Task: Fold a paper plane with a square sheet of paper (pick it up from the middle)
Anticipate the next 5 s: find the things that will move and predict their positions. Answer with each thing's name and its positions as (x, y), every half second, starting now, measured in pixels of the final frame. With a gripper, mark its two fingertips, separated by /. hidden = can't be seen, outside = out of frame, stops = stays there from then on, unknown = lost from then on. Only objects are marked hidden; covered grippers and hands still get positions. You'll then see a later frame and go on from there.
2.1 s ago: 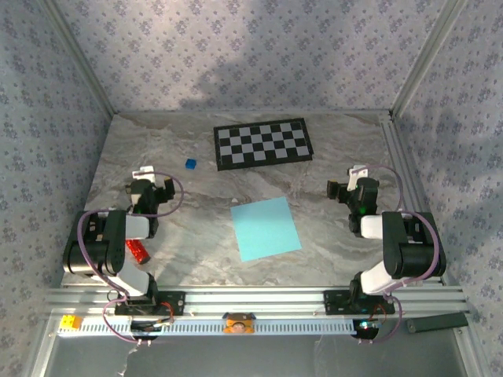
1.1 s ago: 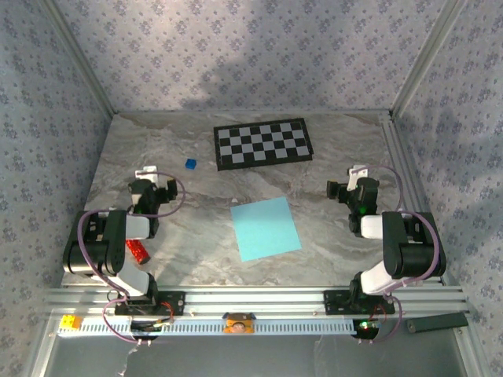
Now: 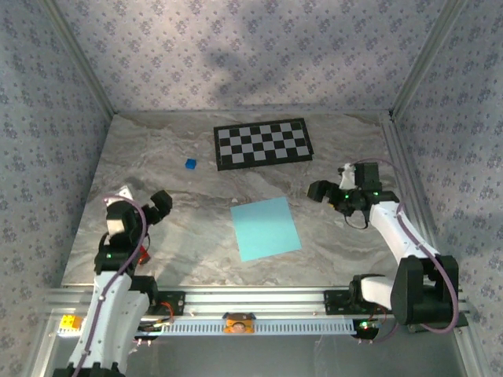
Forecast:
light blue paper sheet: (266, 229) (266, 229) (266, 229) (252, 225) (244, 222) stops
robot's left gripper: (142, 208)/(164, 194) (173, 228)/(189, 213) (187, 235)/(203, 222) (195, 229)/(214, 217) (207, 218)/(231, 210) (231, 209)/(255, 208) (231, 220)/(255, 221) (232, 223)/(256, 224) (235, 221)/(259, 222) stops
robot's right gripper: (309, 193)/(329, 203) (278, 224)/(295, 228) (267, 224)/(283, 228) (251, 218)/(266, 226) (265, 192)/(289, 201) (301, 194)/(322, 205) (301, 198)/(323, 209) (303, 203)/(324, 214) (302, 213)/(324, 225) (304, 214)/(326, 226) (300, 213)/(322, 225)

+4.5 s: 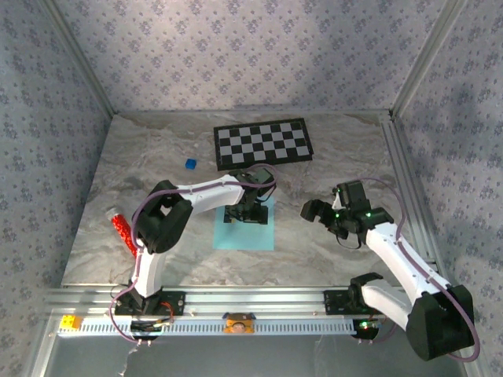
light blue paper sheet: (244, 222) (244, 222) (244, 222) (245, 222) (245, 222) (246, 222) (246, 222) (246, 222) (247, 222) (248, 222) (254, 212)
robot's left gripper: (235, 221)/(259, 222) (236, 219)/(260, 220) (234, 218)/(259, 219) (233, 220)/(257, 221) (232, 221)/(257, 222) (233, 221)/(257, 221) (234, 221)/(258, 221) (234, 221)/(258, 222) (234, 222)/(258, 222) (240, 221)/(254, 221) (245, 210)/(255, 210)
robot's right gripper: (304, 214)/(326, 226) (300, 213)/(322, 225) (295, 209)/(317, 220) (293, 210)/(314, 221) (292, 209)/(313, 220) (291, 208)/(312, 219) (291, 208)/(312, 219) (291, 208)/(312, 219) (291, 204)/(311, 214) (294, 198)/(313, 205) (307, 195)/(329, 204)

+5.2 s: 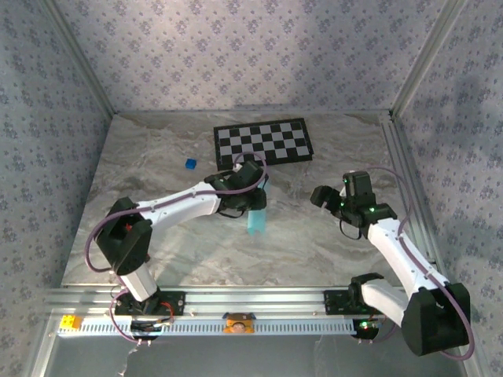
light blue paper sheet: (257, 207) (262, 210) (267, 213) (272, 216) (268, 217) (267, 216) (265, 216) stops
robot's left gripper: (251, 202)/(261, 201) (266, 204)/(274, 200) (271, 211)/(278, 207) (261, 218)/(271, 214) (255, 218)/(267, 215) (252, 214)/(265, 211) (248, 216)/(260, 214) stops
robot's right gripper: (315, 196)/(335, 207) (301, 194)/(321, 204) (294, 199)/(315, 209) (293, 198)/(313, 210) (290, 198)/(308, 209) (287, 197)/(305, 208) (287, 197)/(305, 208) (287, 198)/(305, 210) (287, 199)/(304, 210) (286, 201)/(304, 212) (285, 204)/(302, 214)

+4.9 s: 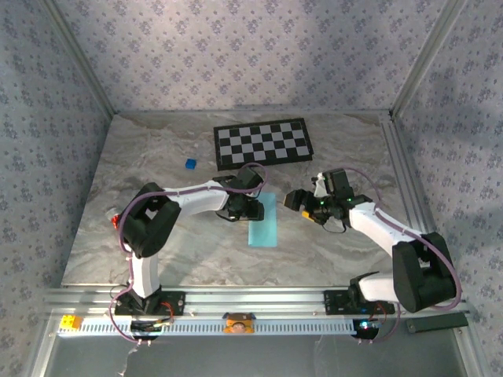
robot's right gripper: (285, 204)/(302, 213) (285, 205)/(301, 214) (284, 205)/(300, 214) (283, 214)/(283, 214) (278, 218)/(278, 218) (280, 215)/(280, 215) (282, 214)/(282, 214) (285, 214)/(285, 214) (274, 216)/(274, 216) (268, 219)/(268, 219) (269, 220)/(269, 220)

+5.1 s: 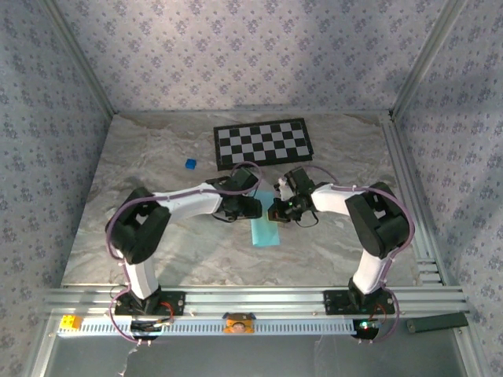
robot's left gripper: (243, 215)/(257, 214) (259, 210)/(259, 210) (256, 218)/(256, 218) (253, 221)/(253, 221) (258, 221)/(258, 221) (254, 228)/(254, 228) (261, 225)/(261, 225) (254, 235)/(254, 235) (260, 227)/(260, 227) (255, 242)/(255, 242) (252, 249)/(252, 249)

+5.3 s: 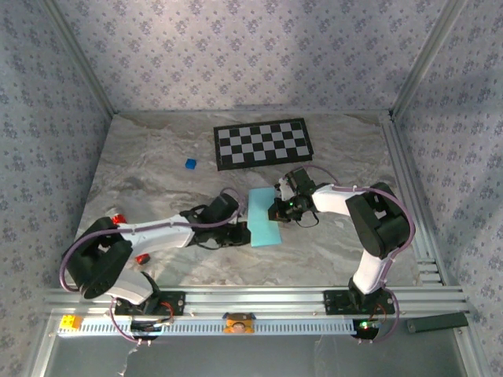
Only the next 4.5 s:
robot's left gripper: (249, 240)/(249, 240) (255, 213)/(255, 213) (253, 218)/(253, 218) (254, 212)/(254, 212) (252, 212)/(253, 212) (253, 204)/(253, 203) (252, 205)/(252, 204) (252, 201)/(253, 201) (249, 198)/(249, 198) (248, 196)/(249, 196)

